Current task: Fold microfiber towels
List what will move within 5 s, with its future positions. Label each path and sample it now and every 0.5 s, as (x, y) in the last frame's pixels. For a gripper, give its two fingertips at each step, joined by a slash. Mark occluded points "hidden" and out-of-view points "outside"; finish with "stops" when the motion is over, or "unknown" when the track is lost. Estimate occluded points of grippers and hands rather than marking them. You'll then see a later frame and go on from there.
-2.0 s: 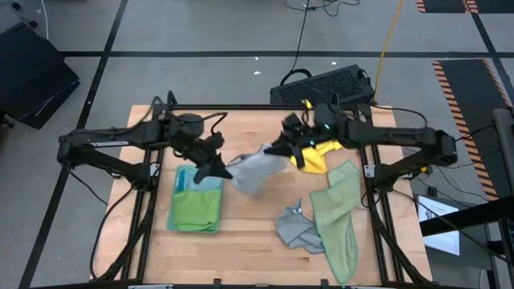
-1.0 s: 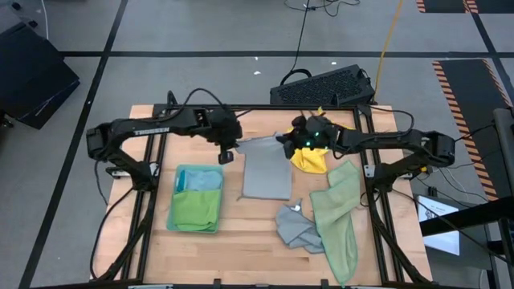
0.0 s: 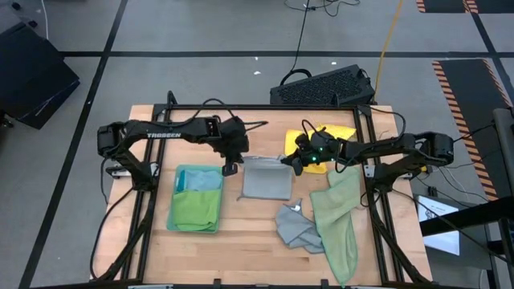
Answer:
robot's left gripper: (242, 162)/(242, 162) (245, 175)/(245, 175) (244, 177)/(244, 178) (246, 182)/(246, 183) (245, 181)/(244, 190) (250, 189)/(250, 192) (247, 153)/(249, 160) (250, 155)/(253, 166) (251, 160)/(254, 167) (248, 174)/(248, 175) (251, 167)/(251, 168)
robot's right gripper: (281, 160)/(281, 160) (283, 171)/(283, 171) (280, 182)/(280, 182) (281, 184)/(282, 184) (283, 197)/(284, 193) (282, 200)/(282, 198) (282, 179)/(284, 179) (286, 179)/(287, 178) (286, 179)/(287, 178) (287, 160)/(290, 159) (280, 168)/(283, 162)

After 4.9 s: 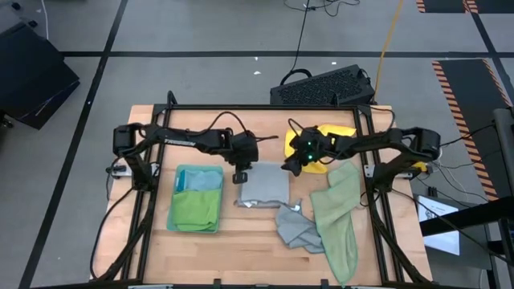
light gray towel: (263, 185) (263, 184) (263, 184) (263, 165) (260, 150) (259, 181) (259, 130) (259, 173) (261, 182) (262, 185) (265, 185)
robot's left gripper: (251, 167)/(251, 168) (252, 166)/(252, 167) (253, 165)/(253, 165) (254, 156)/(254, 156) (244, 143)/(244, 144) (242, 184)/(242, 184) (246, 127)/(246, 127) (242, 179)/(242, 180) (241, 191)/(241, 191) (241, 183)/(241, 183) (241, 182)/(241, 184)
robot's right gripper: (281, 167)/(285, 162) (280, 169)/(283, 163) (280, 173)/(280, 171) (278, 154)/(278, 154) (277, 141)/(278, 141) (274, 178)/(274, 178) (276, 125)/(276, 125) (279, 174)/(279, 174) (281, 188)/(281, 188) (279, 182)/(279, 182) (281, 183)/(281, 182)

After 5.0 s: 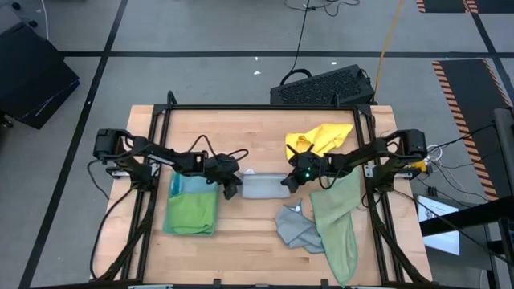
robot's left gripper: (241, 182)/(241, 184) (242, 178)/(243, 181) (242, 177)/(244, 180) (247, 178)/(250, 180) (250, 170)/(259, 171) (246, 181)/(257, 181) (241, 182)/(253, 182) (247, 189)/(258, 189) (247, 179)/(253, 179) (240, 179)/(253, 178) (238, 177)/(251, 177)
robot's right gripper: (281, 183)/(281, 182) (278, 177)/(282, 175) (289, 178)/(293, 178) (287, 179)/(292, 179) (295, 184)/(298, 183) (302, 183)/(304, 182) (304, 185)/(306, 184) stops

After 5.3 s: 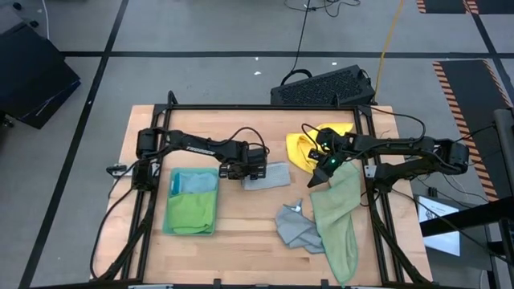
light gray towel: (266, 176) (261, 174) (239, 173) (204, 175) (195, 181) (191, 184) (190, 184) (190, 184) (200, 181) stops
teal plastic basket: (191, 201) (191, 201) (191, 201) (191, 201) (191, 201) (191, 201) (191, 201) (191, 201) (200, 198) stops
bright green folded towel: (191, 213) (191, 213) (191, 213) (191, 213) (191, 213) (191, 213) (191, 213) (191, 213) (200, 209) stops
robot's left gripper: (241, 180)/(251, 180) (252, 173)/(253, 173) (233, 165)/(235, 165) (184, 170)/(186, 170) (181, 179)/(182, 179) (175, 176)/(180, 177) (168, 172)/(178, 175) (189, 183)/(190, 183) (205, 176)/(206, 176) (182, 174)/(184, 174) (187, 178)/(189, 179)
robot's right gripper: (307, 186)/(308, 184) (306, 185)/(308, 183) (304, 181)/(306, 178) (301, 175)/(303, 173) (301, 175)/(303, 173) (301, 176)/(304, 173) (301, 176)/(304, 174) stops

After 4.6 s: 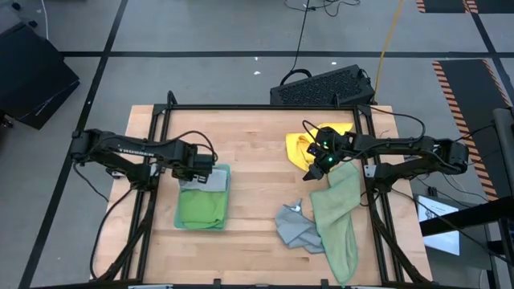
light gray towel: (202, 180) (202, 179) (201, 179) (201, 182) (202, 184) (204, 184) (204, 184) (204, 182) (207, 173) (209, 166) (210, 164)
teal plastic basket: (202, 197) (200, 196) (199, 196) (196, 199) (196, 201) (197, 201) (197, 201) (198, 199) (203, 189) (206, 182) (207, 180)
bright green folded towel: (202, 208) (200, 207) (199, 208) (193, 210) (192, 211) (193, 212) (193, 212) (194, 210) (201, 200) (206, 193) (207, 192)
robot's left gripper: (185, 176)/(186, 177) (187, 178)/(189, 178) (181, 162)/(182, 162) (183, 172)/(185, 173) (184, 169)/(186, 170) (197, 158)/(198, 159) (172, 219)/(172, 221) (172, 248)/(172, 250) (189, 235)/(188, 237) (214, 217)/(214, 219) (221, 198)/(221, 199)
robot's right gripper: (302, 179)/(305, 177) (302, 179)/(305, 177) (303, 179)/(305, 177) (302, 178)/(305, 176) (300, 174)/(304, 174) (291, 166)/(297, 165) (290, 167)/(295, 166) (290, 173)/(295, 171) (293, 177)/(297, 175) (297, 179)/(302, 177) (312, 167)/(318, 166)

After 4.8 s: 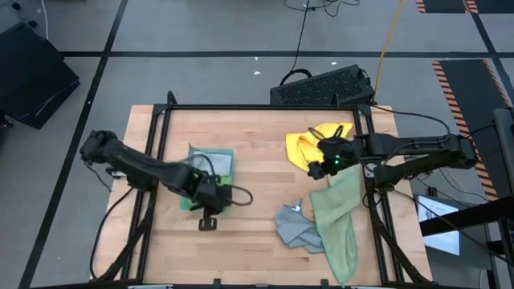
yellow towel: (316, 147) (316, 147) (316, 147) (316, 147) (316, 147) (316, 147) (313, 148) (291, 159) (284, 158) (291, 144) (298, 130)
robot's left gripper: (221, 210)/(221, 212) (211, 179)/(211, 180) (208, 164)/(209, 165) (206, 141)/(207, 143) (205, 137)/(206, 138) (208, 146)/(209, 146) (211, 148)/(212, 148) (216, 154)/(217, 154) (221, 141)/(226, 144) (240, 118)/(247, 123) (250, 110)/(256, 114)
robot's right gripper: (308, 175)/(314, 173) (310, 166)/(316, 166) (294, 166)/(300, 165) (302, 159)/(310, 152) (310, 155)/(313, 145) (306, 149)/(311, 140) (303, 147)/(303, 147) (301, 140)/(301, 140) (304, 140)/(304, 140) (308, 116)/(308, 116) (308, 104)/(308, 104)

